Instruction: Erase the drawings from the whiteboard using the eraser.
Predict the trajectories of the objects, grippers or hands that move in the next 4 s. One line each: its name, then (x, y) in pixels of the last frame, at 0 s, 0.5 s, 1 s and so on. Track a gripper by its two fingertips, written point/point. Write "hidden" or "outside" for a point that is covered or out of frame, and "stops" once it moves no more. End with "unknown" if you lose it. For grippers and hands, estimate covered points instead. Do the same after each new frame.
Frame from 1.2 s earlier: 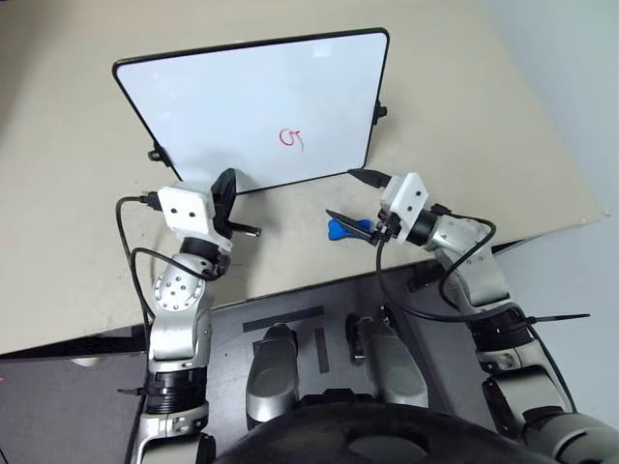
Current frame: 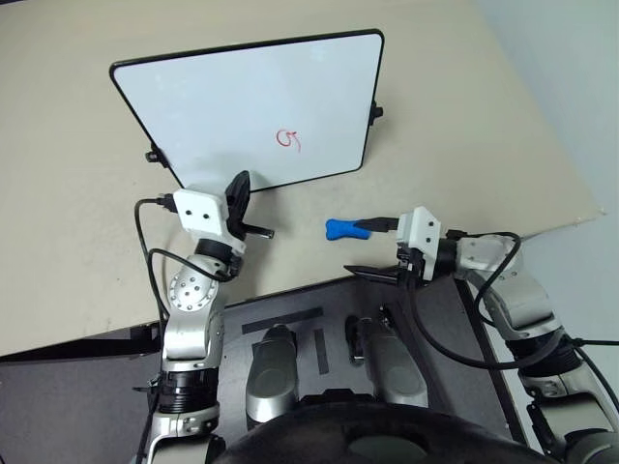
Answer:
blue bone-shaped eraser: (348, 229) (348, 228) (347, 223) (314, 183) (296, 139) (296, 127) (290, 145) (293, 135) (310, 163)
black-framed whiteboard: (257, 109) (258, 109) (258, 109) (257, 109) (254, 106) (250, 103) (246, 104) (245, 102) (247, 107)
left gripper: (247, 171)/(241, 176) (244, 170)/(238, 175) (242, 168)/(236, 174) (240, 166)/(234, 172) (237, 165)/(231, 170) (236, 165)/(230, 169) (238, 163)/(232, 168) stops
right gripper: (353, 224)/(343, 267) (348, 221)/(342, 251) (346, 218)/(341, 230) (312, 182)/(309, 190) (294, 140)/(292, 146) (294, 128)/(292, 134) (288, 146)/(286, 152) (292, 136)/(290, 142) (309, 165)/(307, 171)

